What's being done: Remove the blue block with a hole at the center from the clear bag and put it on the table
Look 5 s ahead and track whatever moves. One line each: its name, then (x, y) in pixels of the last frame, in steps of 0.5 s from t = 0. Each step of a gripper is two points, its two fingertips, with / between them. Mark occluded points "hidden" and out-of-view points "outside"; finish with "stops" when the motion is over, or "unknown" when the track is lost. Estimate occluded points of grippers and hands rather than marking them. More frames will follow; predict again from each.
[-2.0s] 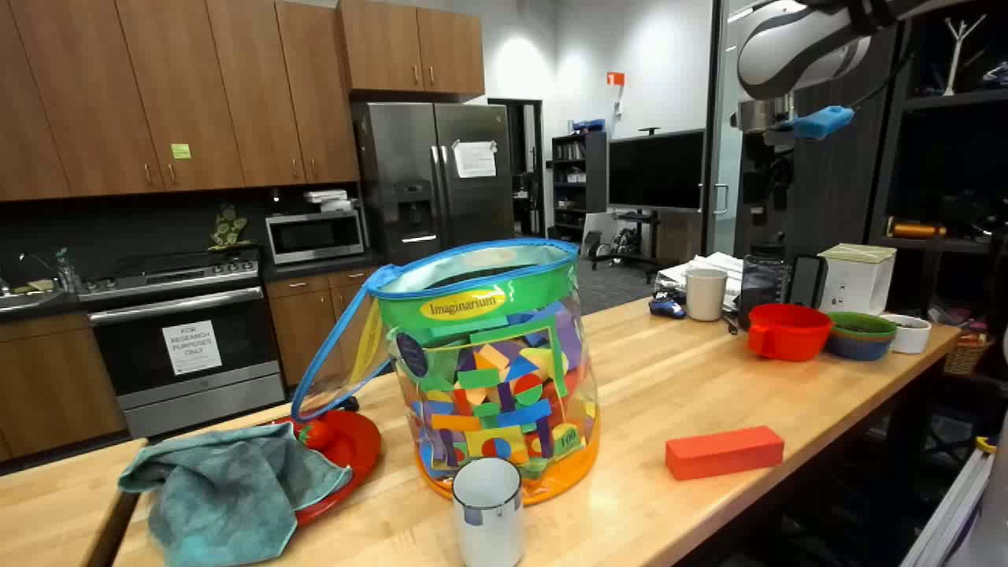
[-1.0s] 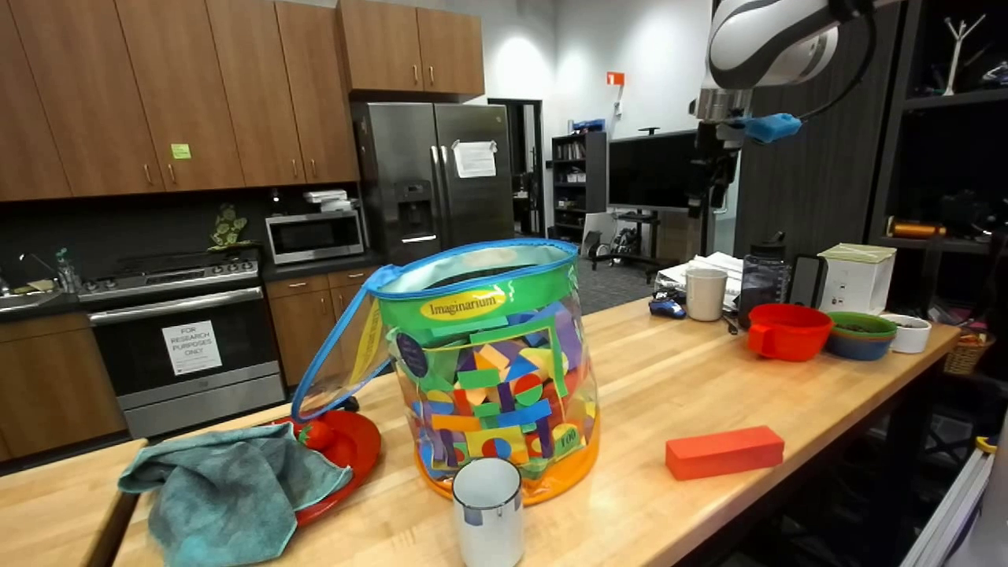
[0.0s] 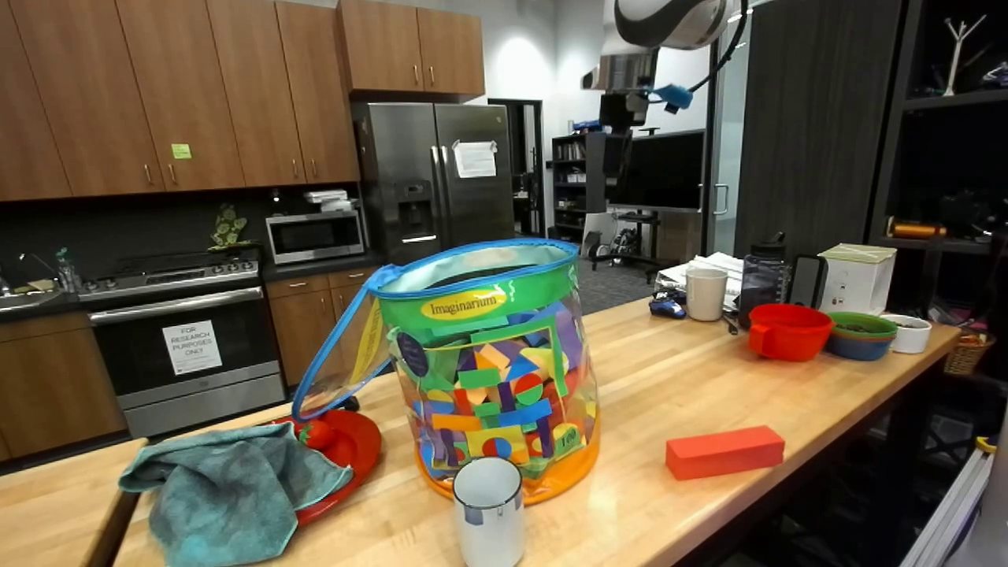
gripper: (618, 190)/(611, 200) (571, 179)/(567, 186) (519, 193)/(518, 199) (497, 231)/(503, 239) (511, 268)/(521, 278) (526, 289)/(537, 301) (527, 311)/(538, 328) (523, 310)/(533, 327) (510, 304)/(517, 326) (506, 301)/(515, 327) (518, 275)/(530, 304)

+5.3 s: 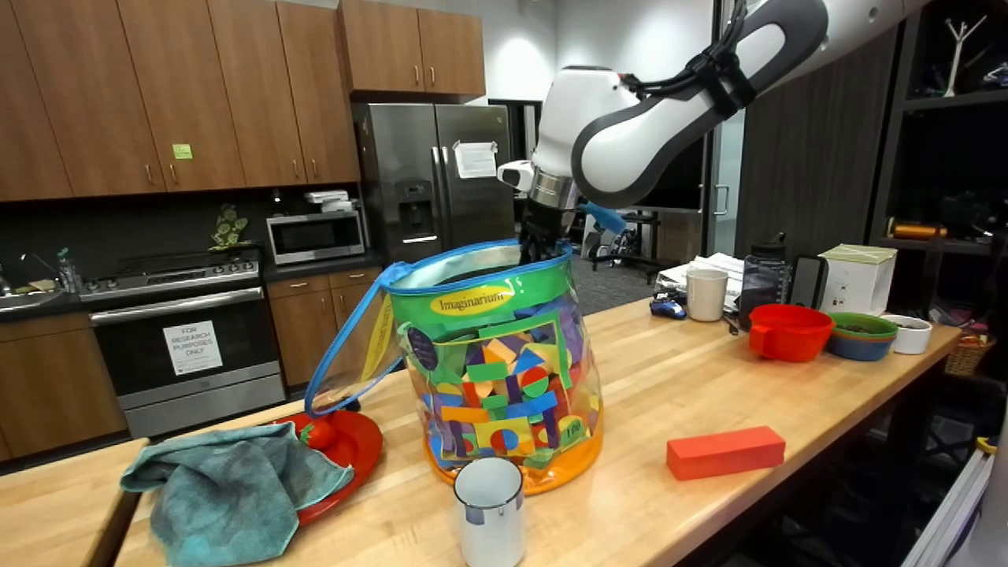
blue block with hole: hidden hidden hidden hidden hidden (520, 260) (513, 244) (512, 208) (534, 184) (579, 182) (629, 219)
clear toy block bag: (499, 364) (500, 365) (501, 366) (503, 367) (509, 360) (514, 353) stops
gripper: (523, 273)/(535, 302) (526, 280)/(539, 310) (519, 293)/(531, 324) (515, 305)/(523, 328) (517, 300)/(520, 309) (518, 269)/(519, 276) (506, 237)/(506, 244) (503, 201)/(502, 207) (524, 171)/(522, 176) (570, 173)/(568, 179) (618, 205)/(616, 211)

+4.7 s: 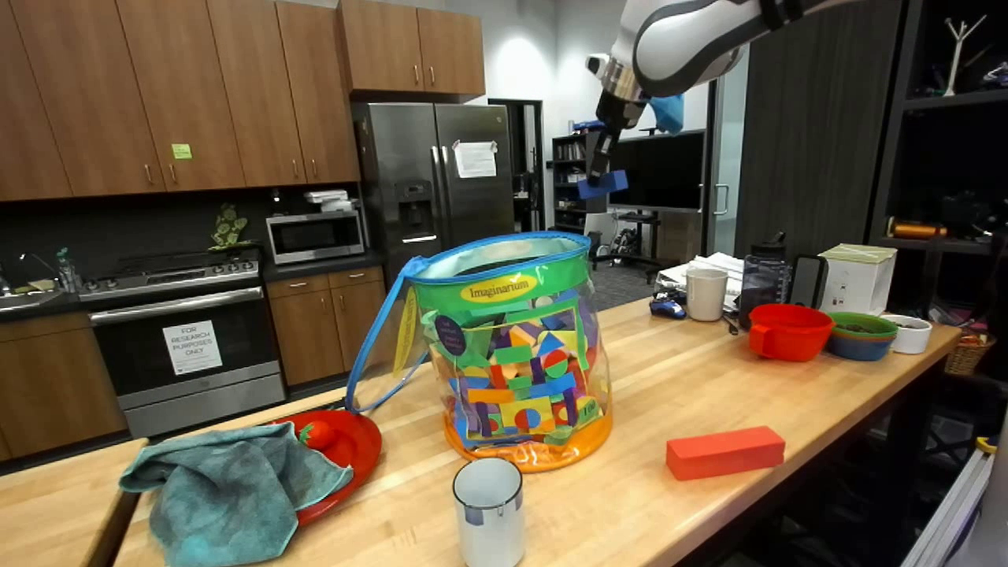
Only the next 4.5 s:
blue block with hole: (603, 184) (652, 249) (688, 304) (663, 310) (642, 338) (645, 363) (663, 360) (673, 370) stops
gripper: (593, 178)/(592, 184) (641, 242)/(639, 248) (678, 297)/(678, 303) (654, 304)/(652, 312) (630, 333)/(629, 341) (633, 360)/(634, 370) (653, 352)/(655, 363) (670, 340)/(673, 365) (670, 325)/(673, 358) (660, 251)/(652, 273)

